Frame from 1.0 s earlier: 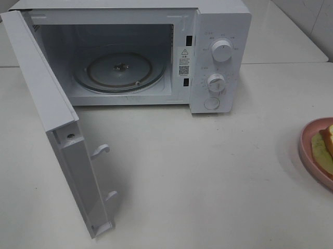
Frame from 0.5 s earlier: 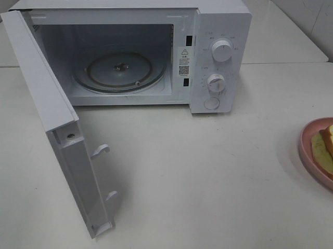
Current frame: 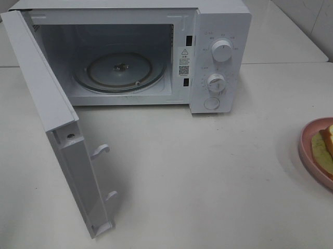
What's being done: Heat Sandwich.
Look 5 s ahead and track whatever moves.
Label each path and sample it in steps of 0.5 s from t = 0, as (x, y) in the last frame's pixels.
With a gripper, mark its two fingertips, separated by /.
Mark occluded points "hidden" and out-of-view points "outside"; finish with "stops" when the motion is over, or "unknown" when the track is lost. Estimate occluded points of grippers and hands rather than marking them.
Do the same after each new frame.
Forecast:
white microwave door: (56, 119) (56, 119) (56, 119) (56, 119) (56, 119) (76, 103) (102, 82) (108, 67) (108, 65) stops
black robot gripper: outside outside outside outside (12, 99)/(7, 74) (40, 96)/(33, 71) (76, 93)/(66, 68) (116, 87)/(101, 67) (157, 73)/(139, 55) (183, 72)/(166, 56) (185, 74)/(168, 58)

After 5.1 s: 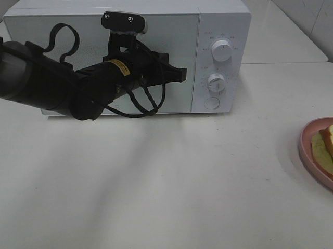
black robot gripper: (186, 75)/(169, 58) (172, 85)/(158, 72) (158, 96)/(148, 85) (144, 112)/(137, 100) (114, 137)/(109, 117) (44, 131)/(40, 116) outside outside outside outside outside

